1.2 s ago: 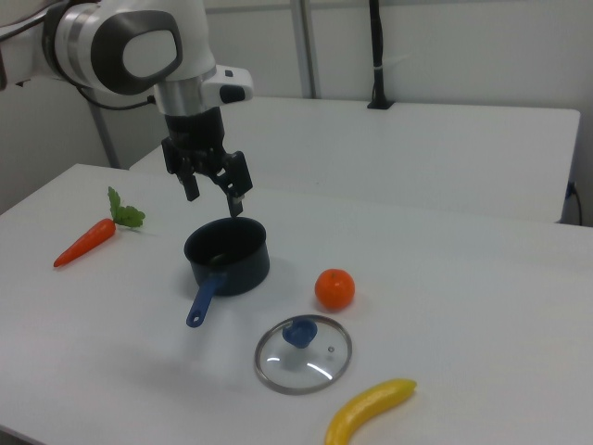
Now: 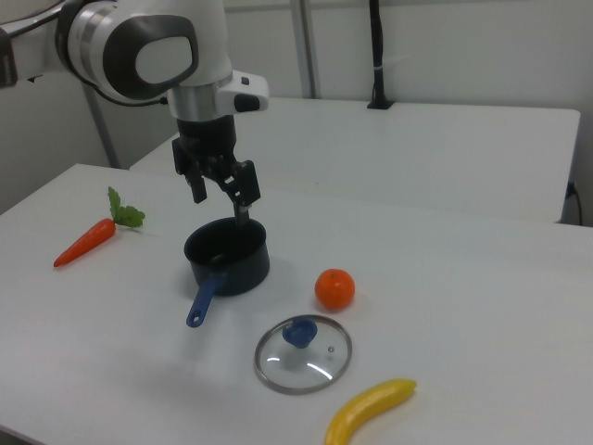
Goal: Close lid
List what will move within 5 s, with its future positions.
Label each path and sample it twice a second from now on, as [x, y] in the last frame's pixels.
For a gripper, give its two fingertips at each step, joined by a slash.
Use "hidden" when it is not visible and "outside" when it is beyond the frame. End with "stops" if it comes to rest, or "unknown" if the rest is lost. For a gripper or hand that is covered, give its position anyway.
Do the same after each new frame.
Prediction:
glass lid with blue knob: [303, 353] [303, 353] [303, 353] [303, 353] [302, 352] [301, 351] [299, 350] [299, 350] [299, 350] [299, 346] [287, 318]
gripper: [243, 221]/[204, 202] [277, 262]/[242, 240] [315, 322]/[279, 300] [328, 341]/[293, 322] [325, 344]/[290, 325] [315, 339]/[285, 322] [315, 339]/[285, 322] [309, 339]/[280, 322] [308, 339]/[281, 324] [307, 338]/[285, 325] [303, 312]/[282, 297]

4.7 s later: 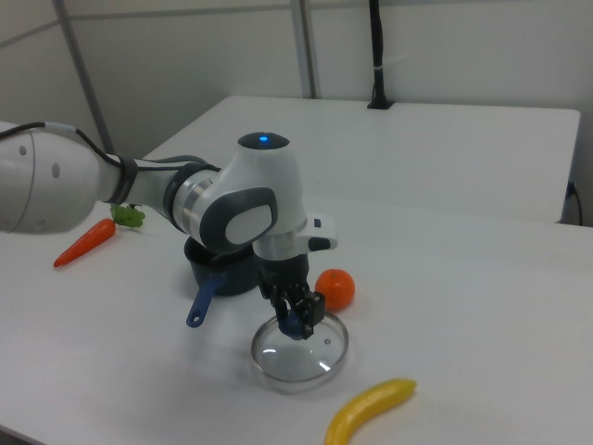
glass lid with blue knob: [299, 345] [280, 302] [261, 260] [241, 232] [220, 235] [219, 235] [220, 235] stops
gripper: [307, 335]/[285, 321] [302, 290]/[281, 275] [279, 237]/[263, 223] [244, 220]/[229, 209] [221, 225]/[208, 214] [221, 226]/[207, 215] [222, 226]/[209, 214] [224, 228]/[211, 216] [226, 231]/[213, 218] [239, 217]/[218, 197] [245, 203]/[212, 184]

